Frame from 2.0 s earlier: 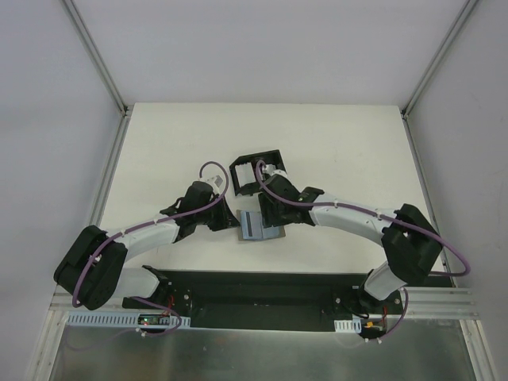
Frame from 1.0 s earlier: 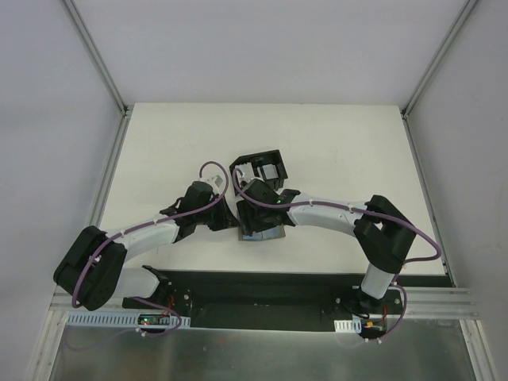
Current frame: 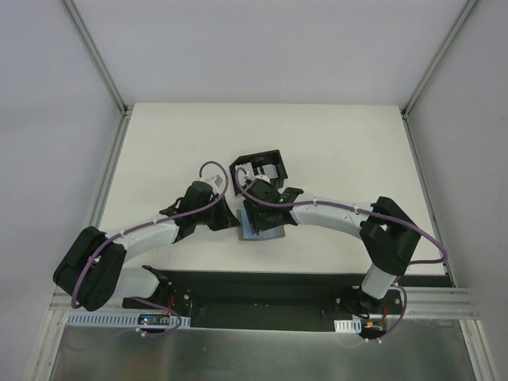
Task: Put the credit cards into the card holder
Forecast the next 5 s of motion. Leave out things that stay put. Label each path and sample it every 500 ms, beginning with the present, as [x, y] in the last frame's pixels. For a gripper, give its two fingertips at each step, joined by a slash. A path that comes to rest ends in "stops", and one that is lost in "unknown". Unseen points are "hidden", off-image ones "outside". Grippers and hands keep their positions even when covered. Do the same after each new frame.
robot's right gripper: [254, 228]/[265, 224] [264, 224]/[275, 221] [275, 224]/[286, 222] [277, 223]/[288, 220] [257, 173]/[273, 171] [247, 175]/[262, 174] [242, 173]/[255, 173] [246, 171]/[252, 171] [250, 170]/[251, 170] [253, 170]/[253, 170] [250, 173]/[250, 173]

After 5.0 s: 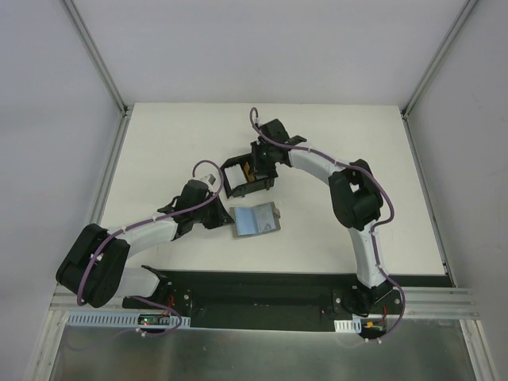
gold credit card with black stripe: [249, 171] [252, 163] [257, 169] [263, 201] [261, 210] [259, 219] [258, 222] stops
robot's right gripper: [250, 173]/[250, 173] [252, 173]/[252, 173] [262, 158]/[262, 158] [263, 209]/[263, 209] [259, 218]/[259, 218] [260, 222]/[260, 222] stops

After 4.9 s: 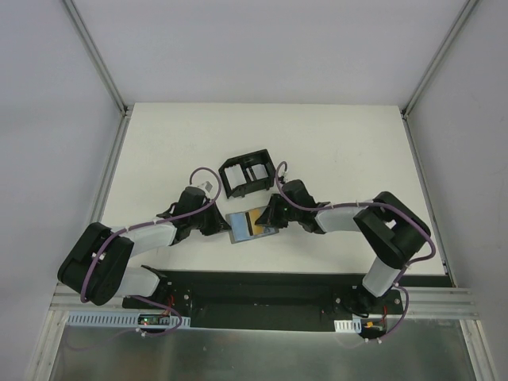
gold credit card with black stripe: [255, 222] [256, 222] [256, 222] [260, 221] [258, 222] [259, 222] [266, 218] [263, 218] [260, 221] [257, 223] [255, 224]
robot's right gripper: [257, 223]/[257, 223] [261, 223]/[261, 223] [259, 223]/[259, 223] [262, 222]/[262, 222] [260, 224]/[260, 224] [260, 222]/[260, 222] [268, 218]/[268, 218] [263, 218]/[263, 218] [261, 220]/[261, 220] [260, 225]/[260, 225] [255, 225]/[255, 225]

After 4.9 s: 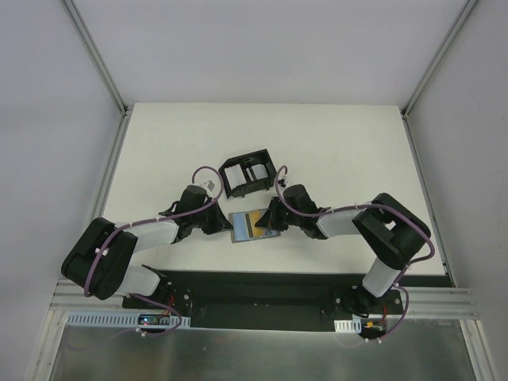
robot's right gripper: [256, 225]/[256, 225] [255, 224]/[259, 225] [251, 226]/[258, 227] [250, 227]/[255, 227] [250, 225]/[254, 224] [245, 222]/[251, 221] [251, 219]/[260, 217] [242, 233]/[253, 228] [237, 232]/[250, 225] [240, 234]/[252, 228] [246, 230]/[255, 226]

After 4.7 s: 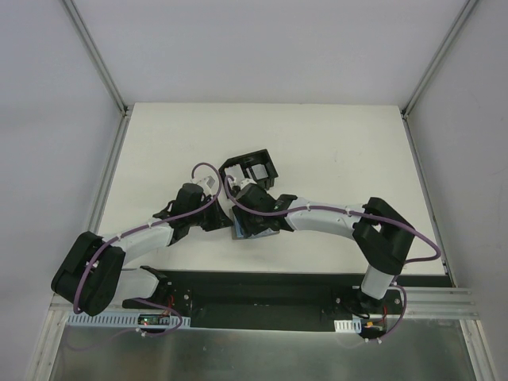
black card tray: [248, 174] [248, 174] [248, 174] [248, 174] [248, 174] [248, 174] [249, 174] [253, 175] [257, 176] stops
robot's right gripper: [243, 232]/[253, 226] [247, 229]/[256, 225] [254, 223]/[260, 222] [261, 218]/[266, 217] [272, 219]/[278, 219] [264, 207]/[275, 206] [242, 167]/[254, 166] [255, 169]/[268, 169] [265, 176]/[278, 175] [254, 166]/[269, 165] [244, 176]/[259, 174]

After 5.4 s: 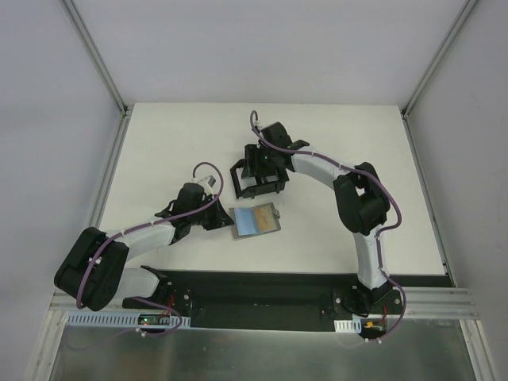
gold credit card with black stripe: hidden hidden hidden [255, 170] [266, 168] [263, 192] [260, 214] [259, 218] [258, 222] stops
robot's right gripper: [243, 177]/[255, 176] [245, 176]/[251, 176] [248, 173]/[249, 173] [256, 167]/[256, 167] [267, 163]/[267, 163] [265, 205]/[265, 205] [264, 212]/[264, 212] [262, 219]/[262, 219] stops

